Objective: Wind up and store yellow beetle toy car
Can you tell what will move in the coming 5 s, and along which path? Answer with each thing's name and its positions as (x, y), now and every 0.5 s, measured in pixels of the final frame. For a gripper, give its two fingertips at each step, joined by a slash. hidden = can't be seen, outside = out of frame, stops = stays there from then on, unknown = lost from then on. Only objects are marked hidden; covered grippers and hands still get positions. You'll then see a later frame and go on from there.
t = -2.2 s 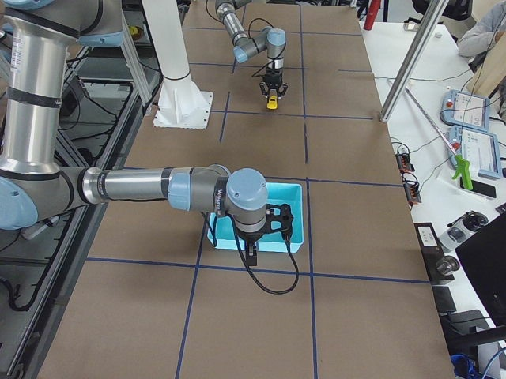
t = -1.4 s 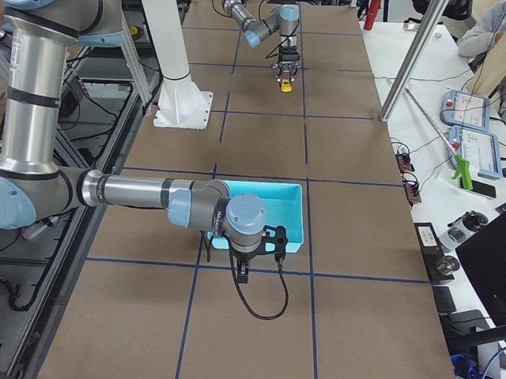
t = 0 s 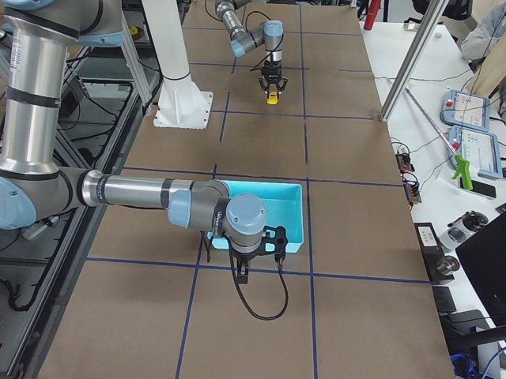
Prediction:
yellow beetle toy car: (272, 97) (269, 102) (267, 105) (267, 106) (266, 108) (268, 106) (269, 104) (271, 104) (265, 141) (262, 165) (259, 182)
robot's left gripper: (275, 101)/(267, 101) (271, 106)/(262, 106) (269, 109)/(261, 109) (268, 111)/(260, 110) (268, 110)/(260, 109) (272, 104)/(264, 104) (274, 96)/(266, 95) (280, 86)/(265, 85) (285, 79)/(269, 78) (287, 64)/(272, 64) (295, 45)/(284, 49)

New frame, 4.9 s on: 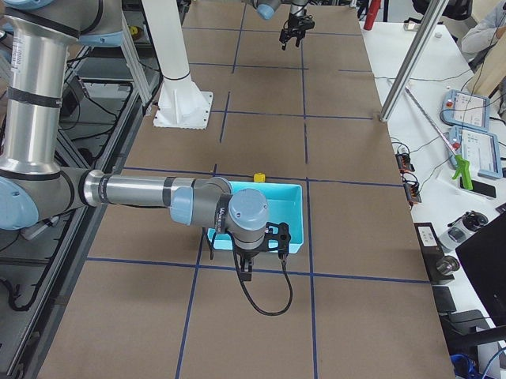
robot's left gripper: (293, 50)/(280, 53) (300, 30)/(293, 37) (299, 10)/(297, 19) outside/(286, 7) outside/(275, 2) outside stops
robot's right gripper: (248, 244)/(246, 273) (255, 231)/(256, 259) (274, 191)/(284, 214) (269, 152)/(285, 168) (264, 134)/(281, 148) (250, 124)/(269, 135) (239, 138)/(259, 145) (239, 158)/(261, 159) (243, 165)/(264, 166) (249, 170)/(269, 170) (250, 178)/(270, 177)

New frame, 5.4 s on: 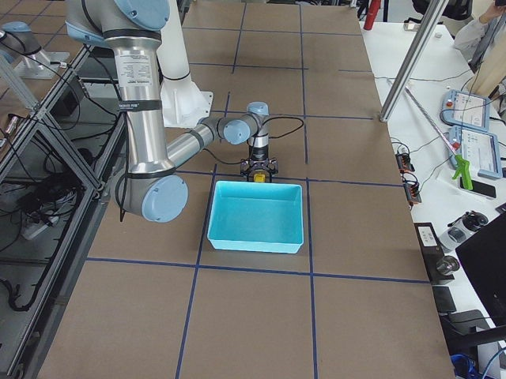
yellow beetle toy car: (259, 182) (259, 182) (258, 175) (256, 169) (255, 177) (253, 195) (252, 213) (252, 219) (254, 221) stops
robot's right gripper: (249, 183)/(269, 182) (250, 183)/(267, 182) (254, 181)/(264, 180) (251, 169)/(262, 169) (251, 166)/(263, 165) (246, 194)/(258, 193) (245, 212)/(257, 212) (246, 218)/(258, 218) (247, 214)/(261, 214) (245, 209)/(264, 210) (255, 212)/(279, 220)

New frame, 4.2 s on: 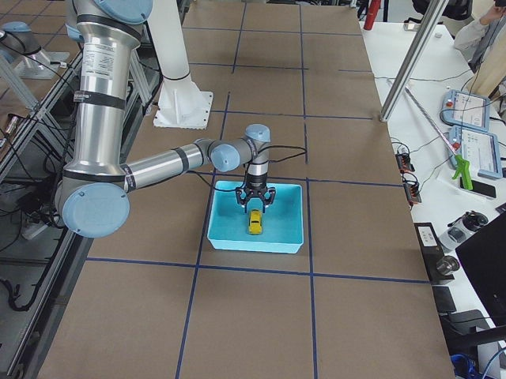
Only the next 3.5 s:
robot's right gripper: (246, 212)/(262, 212) (245, 207)/(268, 209) (264, 214)/(288, 225) (272, 227)/(291, 249) (276, 230)/(269, 257) (270, 246)/(262, 273) (268, 247)/(262, 274) (266, 248)/(259, 276)

